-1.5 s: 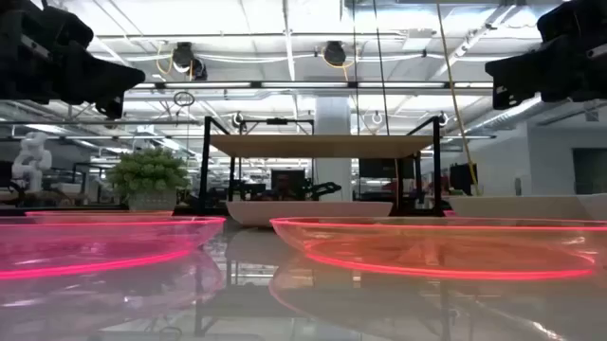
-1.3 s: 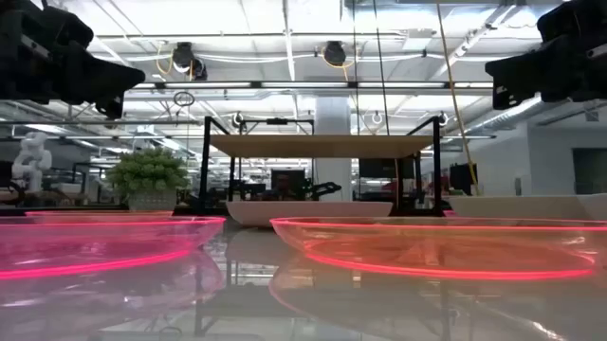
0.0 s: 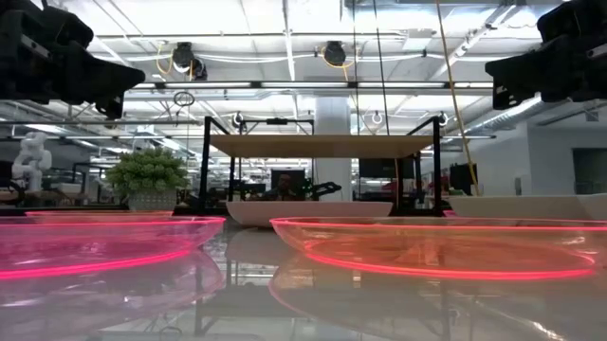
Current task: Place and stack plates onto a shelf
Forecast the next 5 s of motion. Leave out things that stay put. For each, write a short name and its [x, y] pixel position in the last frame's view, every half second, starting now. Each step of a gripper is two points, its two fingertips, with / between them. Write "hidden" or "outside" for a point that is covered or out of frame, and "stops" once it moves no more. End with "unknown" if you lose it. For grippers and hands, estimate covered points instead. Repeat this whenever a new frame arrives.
robot's left gripper: [143, 77]/[141, 76] [143, 77]/[141, 76] [143, 77]/[141, 76] [143, 77]/[141, 76] [143, 77]/[141, 76] [143, 77]/[141, 76] [143, 78]/[141, 77] [145, 31]/[144, 29] outside outside [218, 14]/[216, 13]
robot's right gripper: [490, 79]/[490, 79] [490, 79]/[490, 79] [490, 79]/[490, 79] [488, 61]/[488, 61] [474, 2]/[474, 2] outside outside [436, 19]/[436, 19] [443, 50]/[443, 50] [457, 74]/[457, 74] [534, 99]/[534, 99]

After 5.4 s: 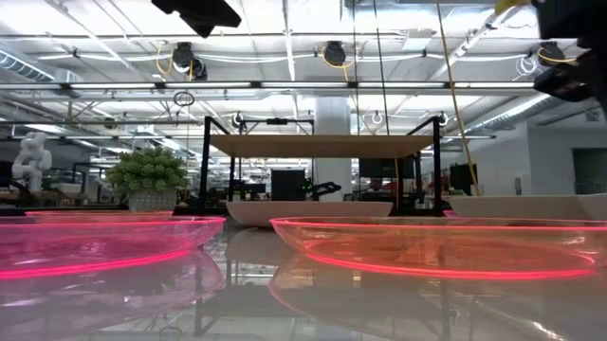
beige plate: [531, 210] [531, 210] [532, 210] [535, 209] [535, 186] [507, 125] [447, 76] [402, 73] [362, 79] [342, 96] [330, 89]
robot's left gripper: [240, 23]/[239, 22] [241, 18]/[240, 17] [241, 18]/[240, 17] [241, 18]/[240, 17] [240, 19]/[239, 17] [236, 14]/[235, 13] [234, 11]/[233, 9] [249, 28]/[248, 27] [275, 6]/[274, 5] [282, 20]/[282, 23] [289, 58]/[283, 72]
robot's right gripper: outside outside outside outside outside [592, 101]/[592, 101] [503, 50]/[503, 50] [446, 49]/[446, 49] [411, 74]/[411, 74] [392, 91]/[392, 91] [381, 88]/[381, 88]

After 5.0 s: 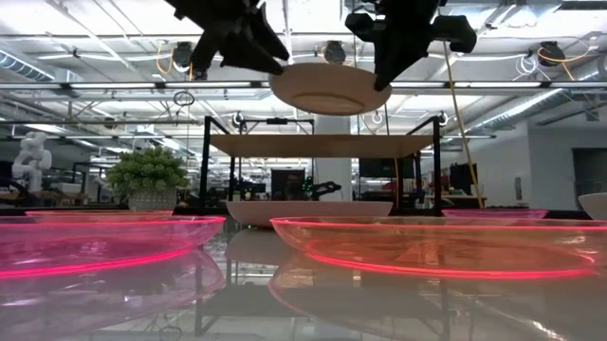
beige plate: [330, 89] [325, 85] [319, 81] [315, 67] [312, 73] [289, 93] [275, 110] [274, 117] [272, 118] [273, 122] [274, 126]
robot's left gripper: [289, 58]/[283, 72] [286, 76]/[280, 86] [286, 81]/[284, 83] [289, 75]/[288, 76] [289, 79]/[288, 81] [280, 95]/[280, 96] [273, 108]/[273, 109] [271, 110]/[271, 112] [272, 107]/[273, 110] [275, 103]/[278, 106] [282, 81]/[288, 80]
robot's right gripper: [381, 88]/[381, 88] [379, 86]/[379, 86] [376, 84]/[373, 83] [353, 65]/[342, 63] [358, 7]/[341, 12] outside outside/[386, 5] outside/[397, 6] outside/[400, 4] outside/[402, 8] [418, 4]/[406, 21]

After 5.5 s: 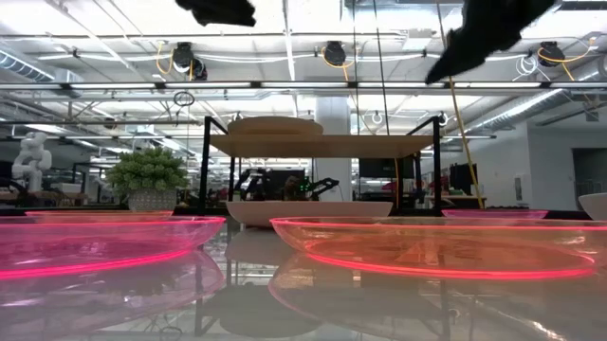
translucent magenta plate: [495, 216] [495, 216] [495, 216] [495, 216] [495, 216] [495, 216] [497, 216] [500, 215] [504, 209] [505, 185] [509, 142]
robot's left gripper: [256, 25]/[254, 15] [239, 49]/[235, 37] [232, 73]/[228, 60] [232, 72]/[226, 60] [232, 72]/[226, 60] [237, 65]/[232, 52] [244, 54]/[241, 38] stops
robot's right gripper: [435, 75]/[429, 83] [481, 157]/[478, 154] [505, 184]/[506, 175] [485, 187]/[488, 179] [501, 211]/[503, 201] [505, 213]/[505, 203] [500, 211]/[500, 208] [497, 210]/[497, 210] [490, 193]/[490, 193] [493, 167]/[493, 167] [489, 124]/[489, 124]

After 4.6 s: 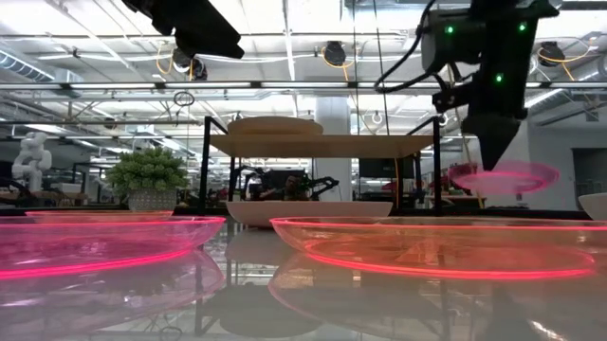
translucent magenta plate: [504, 177] [510, 134] [473, 103] [408, 81] [375, 89] [372, 104] [374, 119] [375, 131] [376, 132] [379, 136] [379, 136]
robot's left gripper: [244, 54]/[239, 40] [245, 53]/[240, 39] [249, 46]/[245, 30] [250, 44]/[244, 32] [250, 43]/[243, 34] [250, 45]/[242, 35] [250, 44]/[243, 35] [250, 44]/[243, 35] [250, 44]/[243, 35] [249, 45]/[242, 35] [219, 42]/[204, 22]
robot's right gripper: [493, 159]/[493, 159] [496, 114]/[496, 114] [467, 80]/[467, 80] [409, 68]/[409, 68] [378, 79]/[378, 79] [381, 109]/[381, 109] [382, 121]/[382, 121] [379, 124]/[379, 124] [379, 124]/[379, 123] [376, 105]/[375, 103] [376, 49]/[376, 52]

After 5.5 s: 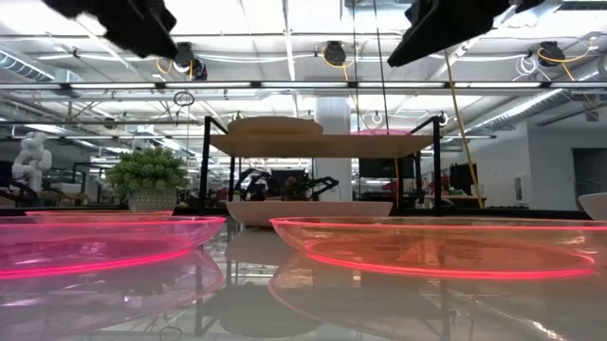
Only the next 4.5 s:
opaque pale pink plate: [309, 213] [309, 213] [309, 213] [302, 200] [315, 171] [337, 127] [322, 95] [293, 74] [272, 70] [274, 81]
robot's left gripper: [177, 53]/[141, 24] [224, 129]/[199, 130] [250, 203]/[237, 214] [255, 215]/[250, 219] [284, 184]/[283, 186] [302, 132]/[301, 133] [303, 97]/[302, 98] [283, 75]/[283, 76] [267, 70]/[266, 70] [273, 91]/[272, 92]
robot's right gripper: [401, 62]/[395, 65] [411, 81]/[406, 84] [406, 86]/[401, 90] [412, 88]/[406, 93] [417, 95]/[410, 98] [438, 94]/[427, 98] [440, 96]/[429, 99] [438, 94]/[427, 98] [424, 101]/[414, 102] [415, 105]/[405, 105]

